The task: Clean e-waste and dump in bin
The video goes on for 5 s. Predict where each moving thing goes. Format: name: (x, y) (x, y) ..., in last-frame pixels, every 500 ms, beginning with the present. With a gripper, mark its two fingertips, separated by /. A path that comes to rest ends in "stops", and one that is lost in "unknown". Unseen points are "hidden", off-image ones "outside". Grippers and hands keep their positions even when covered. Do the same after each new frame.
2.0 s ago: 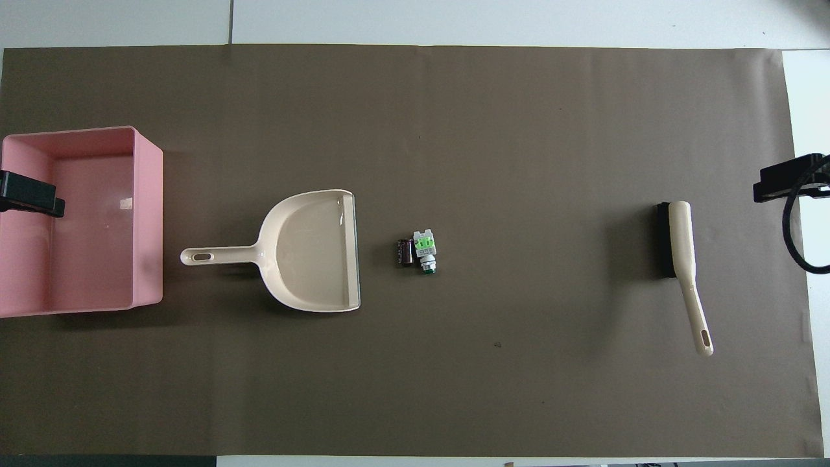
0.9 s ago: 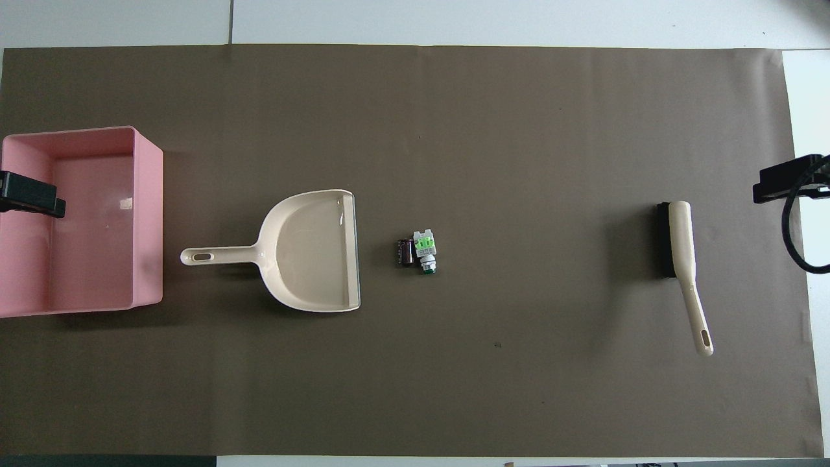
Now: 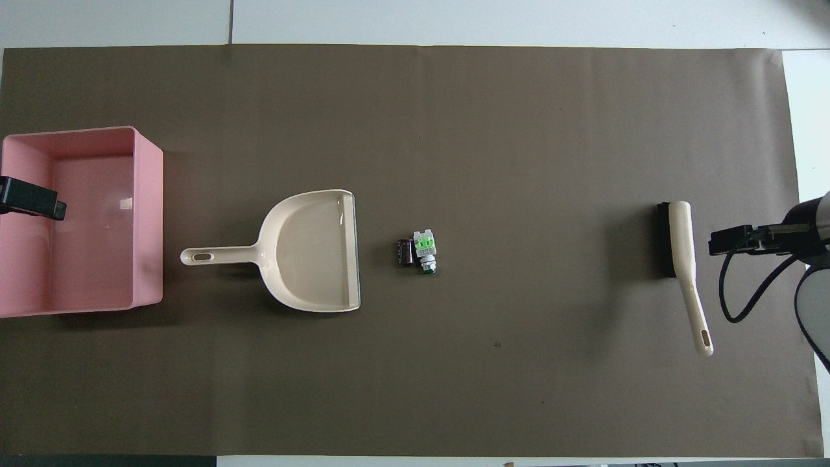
beige dustpan: (298, 252) (298, 252) (298, 252) (298, 252) (298, 252) (299, 249) (287, 239) (293, 241) (312, 246) (321, 248) (324, 249)
beige hand brush with black bristles: (682, 265) (682, 265) (682, 265) (682, 265) (682, 265) (680, 265) (678, 246) (608, 257) (529, 284) (482, 298) (462, 286)
robot's left gripper: (51, 210)/outside (93, 234)/(46, 189) (193, 264)/(177, 209) (220, 275)/(214, 227) (231, 274)/(226, 230) (236, 261)/(234, 244) (222, 254)/(220, 237) (222, 245)/(222, 227) (256, 246)/(256, 229) (260, 251)/(260, 234) (263, 254)/(263, 237)
robot's right gripper: (779, 246)/(715, 246) (735, 282)/(683, 279) (722, 302)/(675, 299) (714, 304)/(674, 304) (707, 304)/(677, 304) (695, 304)/(682, 304) (696, 288)/(682, 289) (634, 294)/(619, 294) (542, 330)/(527, 332) (498, 339)/(484, 340) (480, 322)/(467, 324)

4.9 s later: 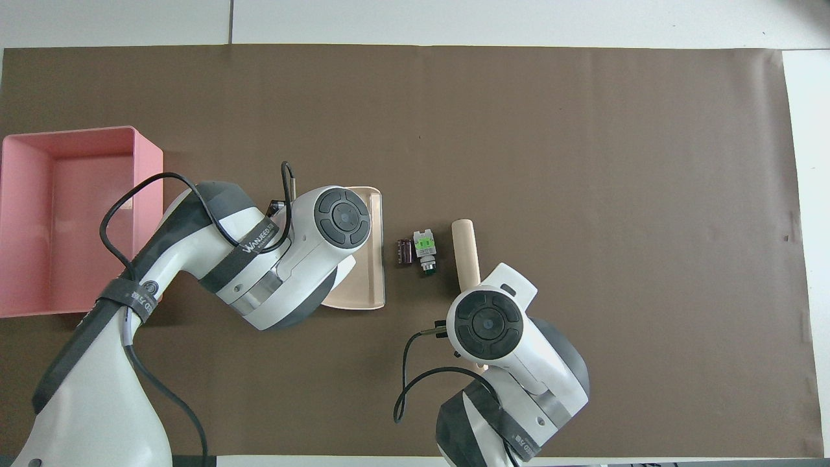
beige dustpan: (324, 249) (324, 249) (325, 248) (319, 242) (279, 230) (191, 217) (66, 200) (10, 199) (9, 212) stops
beige hand brush with black bristles: (469, 285) (416, 288) (371, 285) (410, 271) (547, 241) (670, 229) (678, 245) (679, 251) stops
black cylindrical capacitor: (405, 252) (396, 254) hidden hidden (261, 236) (174, 228) (52, 216) hidden (4, 219) (66, 216) (92, 208)
grey and green push-button switch: (425, 250) (395, 258) (347, 276) (337, 268) (294, 257) (208, 246) (80, 233) hidden (13, 237) (88, 277) (117, 293)
robot's left gripper: (263, 254)/(263, 237) (263, 255)/(262, 238) (263, 254)/(263, 237) (260, 241)/(261, 225) (215, 229)/(216, 212) (118, 219)/(119, 201) outside outside outside outside outside
robot's right gripper: (484, 323)/(470, 325) (432, 333)/(420, 335) (379, 343)/(367, 345) (405, 322)/(392, 323) (566, 280)/(551, 280) (705, 282)/(690, 284) (710, 298)/(697, 300) (698, 290)/(685, 293) (698, 292)/(684, 293) (701, 292)/(684, 293) (724, 267)/(673, 275)

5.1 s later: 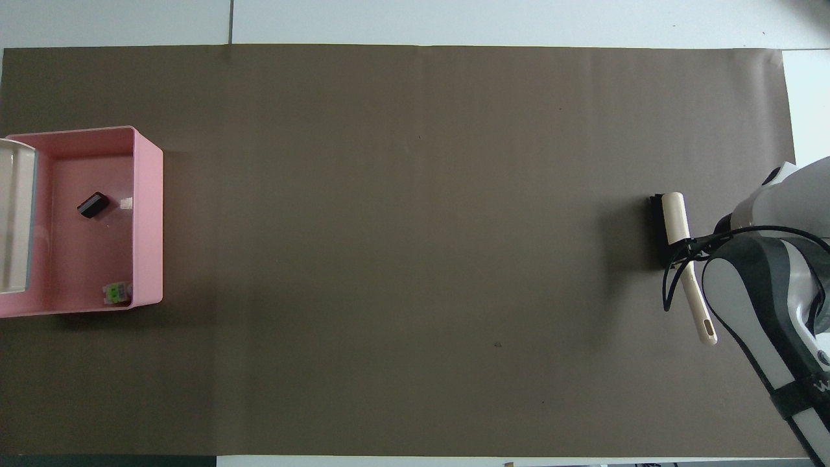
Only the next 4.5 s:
beige dustpan: (4, 214) (130, 228) (246, 246) (290, 254) (302, 259) stops
black cylindrical capacitor: (93, 205) hidden hidden (97, 213) (101, 214) hidden hidden hidden (108, 222) (109, 224)
robot's left gripper: outside (15, 226)/(18, 206) (175, 248)/(176, 230) (220, 251)/(222, 235) (236, 256)/(238, 239) (239, 270)/(234, 233) (190, 275)/(157, 233) (135, 225)/(77, 209) (45, 198)/outside (47, 218)/outside
robot's right gripper: (729, 247)/(675, 254) (800, 178)/(730, 182) outside/(784, 185) outside/(785, 191) outside/(771, 192) outside/(768, 195) outside/(767, 199) stops

